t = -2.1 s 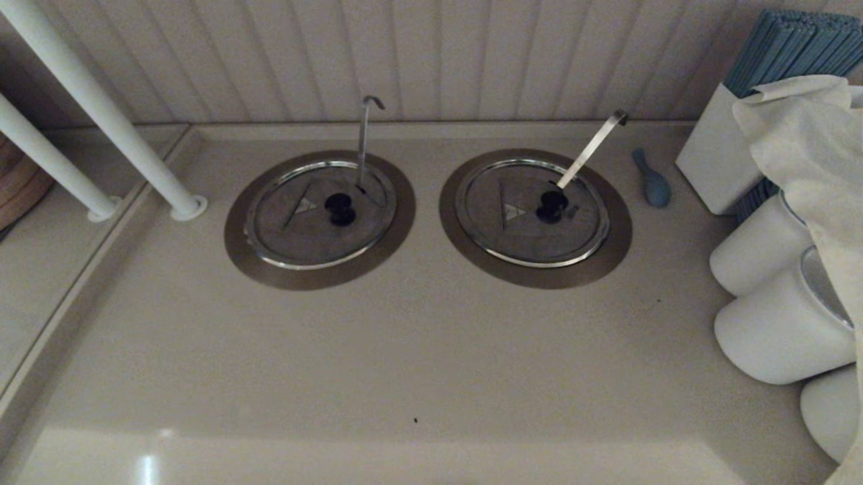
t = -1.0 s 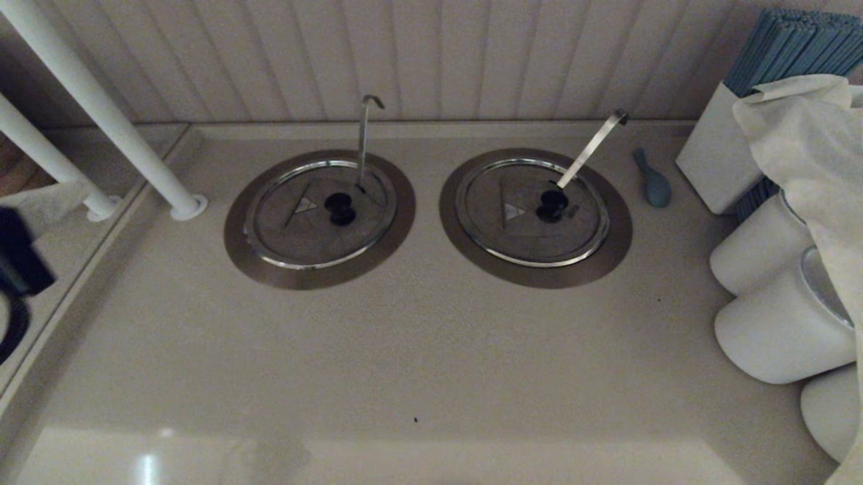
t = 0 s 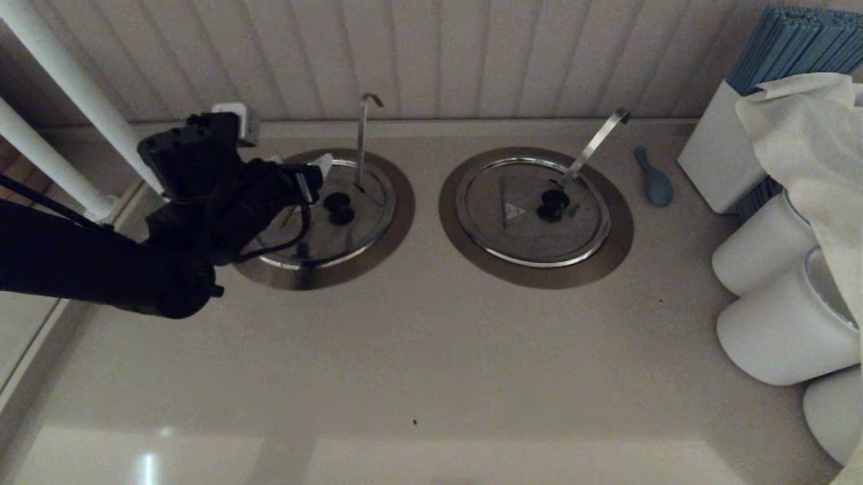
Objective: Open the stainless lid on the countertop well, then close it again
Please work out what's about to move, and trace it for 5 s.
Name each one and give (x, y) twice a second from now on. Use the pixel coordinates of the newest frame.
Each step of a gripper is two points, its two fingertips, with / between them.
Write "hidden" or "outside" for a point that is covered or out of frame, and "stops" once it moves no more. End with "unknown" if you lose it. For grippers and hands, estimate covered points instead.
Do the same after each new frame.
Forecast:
hinged stainless lid with black knob: (324, 210) (324, 210) (324, 210) (324, 210) (324, 210) (324, 210) (324, 210) (322, 210) (312, 204) (304, 198) (317, 201)
steel ladle with hooked handle: (363, 159) (363, 159) (363, 159) (363, 159) (363, 159) (361, 159) (360, 159) (359, 158) (343, 154) (330, 152) (345, 155)
robot's left gripper: (285, 160)/(333, 159) (293, 188)/(347, 186) (304, 202)/(357, 201) (309, 210)/(361, 210) (308, 216)/(361, 221) (305, 215)/(358, 225) (296, 202)/(352, 208) (293, 197)/(350, 204) (283, 187)/(342, 193) (288, 190)/(347, 196) (316, 209)/(371, 214)

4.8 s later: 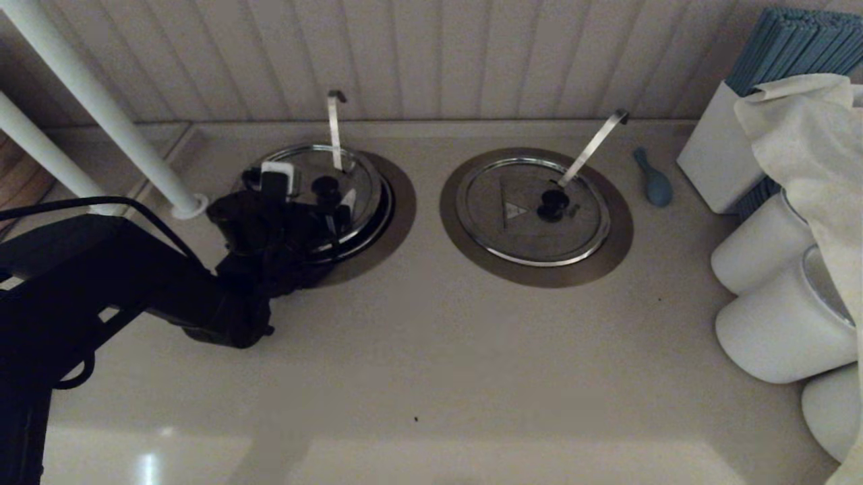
hinged stainless lid with black knob: (310, 198) (328, 204) (326, 204) (322, 204) (320, 204) (324, 204) (327, 205) (325, 208) stops
steel ladle with hooked handle: (337, 154) (357, 157) stops
robot's left gripper: (302, 203)/(358, 208) (322, 211)/(377, 216) (298, 206)/(354, 211) (293, 207)/(349, 213) (305, 212)/(360, 218) (313, 217)/(368, 223) (309, 218)/(364, 225) (302, 218)/(357, 225) (300, 211)/(355, 217) (289, 197)/(348, 201) (287, 195)/(346, 199)

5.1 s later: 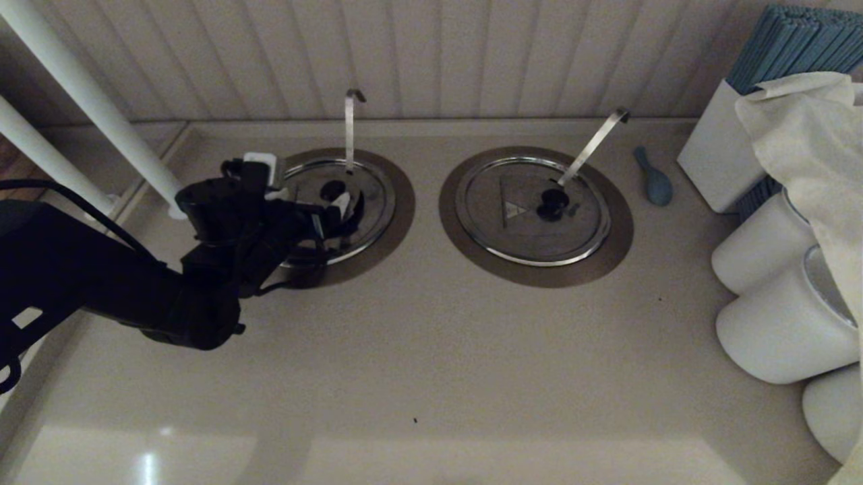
hinged stainless lid with black knob: (320, 203) (316, 200) (305, 195) (291, 190) (269, 192) (249, 205) stops
steel ladle with hooked handle: (351, 156) (349, 156) (349, 156) (348, 156) (351, 156) (351, 156) (351, 156) (351, 156) (351, 156) (349, 155) (321, 141)
robot's left gripper: (286, 192)/(345, 196) (279, 185)/(339, 189) (259, 173)/(321, 176) (229, 163)/(292, 167) (178, 147)/(245, 152) (111, 113)/(186, 116) (274, 151)/(337, 143) (333, 154)/(392, 152) (333, 153)/(389, 151) (349, 151)/(374, 150) (331, 136)/(334, 136)

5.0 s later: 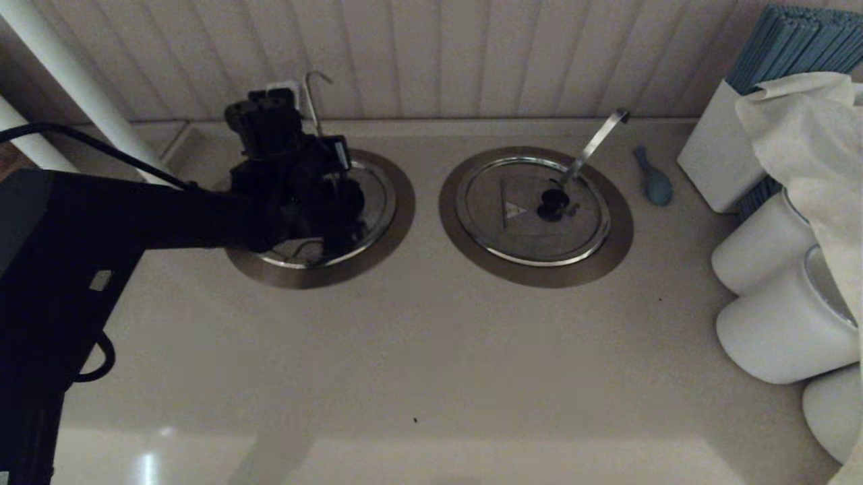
steel ladle with hooked handle: (321, 141) (290, 116) (290, 115) (290, 131) (286, 141) (295, 144) (303, 151) (298, 159) (303, 152) (302, 160) (304, 167)
robot's left gripper: (331, 136)/(334, 136) (300, 108)/(303, 108) (303, 110)/(306, 109) (304, 131)/(307, 131) (289, 130)/(292, 130) (305, 127)/(309, 127) (316, 149)/(319, 148) (302, 150)/(305, 151) (322, 139)/(325, 138) (315, 162)/(318, 162) (309, 158)/(312, 158)

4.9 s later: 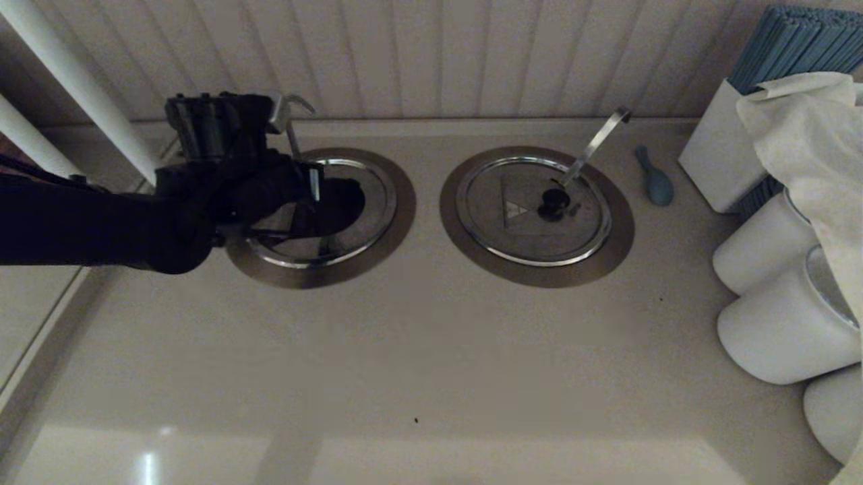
steel ladle with hooked handle: (301, 167) (323, 167) (341, 163) (348, 160) (348, 159) (359, 160) (362, 161) stops
robot's left gripper: (310, 164)/(313, 164) (330, 163)/(333, 164) (343, 163)/(346, 163) (351, 160)/(354, 160) (352, 158)/(354, 158) (336, 152)/(367, 154) (322, 146)/(372, 147) (304, 166)/(361, 163) (279, 153)/(341, 142) (236, 166)/(302, 140) (208, 204)/(270, 161)

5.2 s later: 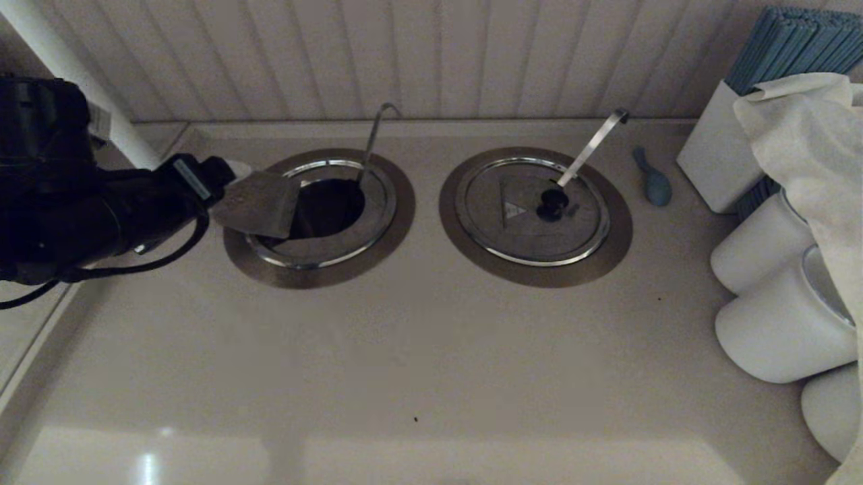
hinged stainless lid with black knob: (252, 205) (252, 205) (252, 205) (252, 205) (252, 205) (252, 205) (253, 204) (256, 202) (257, 197) (259, 192) (262, 187)
robot's left gripper: (188, 213)/(250, 169) (173, 212)/(225, 168) (190, 224)/(240, 183) (200, 229)/(249, 190) (201, 209)/(248, 169) (208, 210)/(254, 170) (213, 205)/(257, 164) (214, 198)/(257, 156) (216, 191)/(258, 149) (224, 181)/(266, 137) (230, 171)/(273, 126)

